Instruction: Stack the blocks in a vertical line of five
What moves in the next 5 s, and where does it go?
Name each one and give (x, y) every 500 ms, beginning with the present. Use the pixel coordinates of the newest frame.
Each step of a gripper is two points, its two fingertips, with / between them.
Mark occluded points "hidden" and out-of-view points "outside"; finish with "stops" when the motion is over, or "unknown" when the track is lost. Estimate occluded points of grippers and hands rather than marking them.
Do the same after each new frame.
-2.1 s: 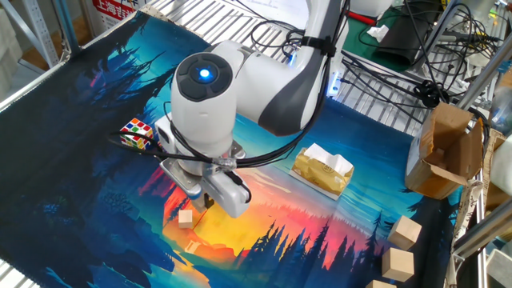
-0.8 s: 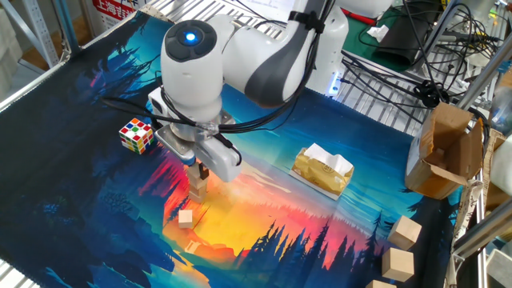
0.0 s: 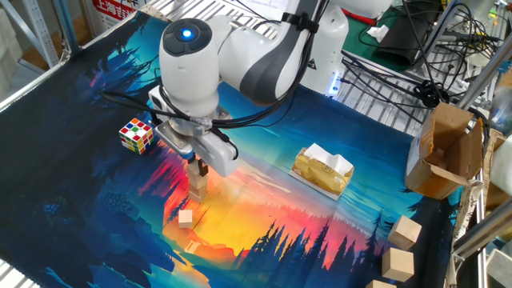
gripper: (195, 165)/(202, 172) (196, 165)/(204, 171) (197, 166)/(204, 172) (196, 166)/(203, 172) (196, 166)/(203, 173) (196, 166)/(203, 173) (196, 166)/(203, 173) (196, 166)/(203, 173) (184, 161)/(209, 185) (173, 176)/(199, 202) (174, 182)/(198, 208)

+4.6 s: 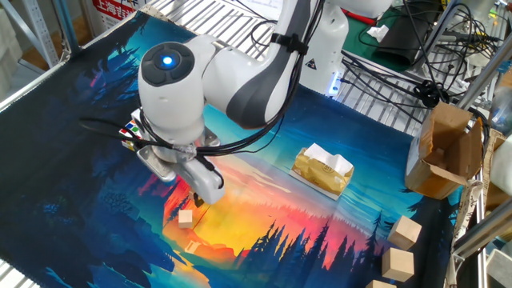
gripper: (173, 177)/(199, 203) (174, 184)/(197, 211) (176, 189)/(196, 218) (177, 194)/(197, 223) (178, 198)/(197, 226) (179, 200)/(197, 229) (180, 201)/(197, 230) stops

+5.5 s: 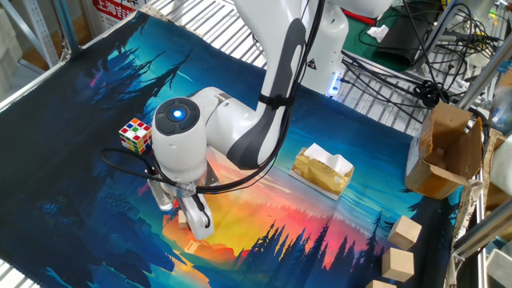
small wooden block: (186, 218) (184, 218) (184, 218) (188, 215) (190, 207) (192, 194) (194, 174) (196, 165) stops
gripper: (182, 204)/(196, 233) (182, 204)/(196, 233) (185, 211)/(193, 226) (190, 210)/(196, 219) (191, 201)/(199, 210) (193, 188)/(201, 197) (194, 170)/(203, 179) (196, 160)/(205, 168) stops

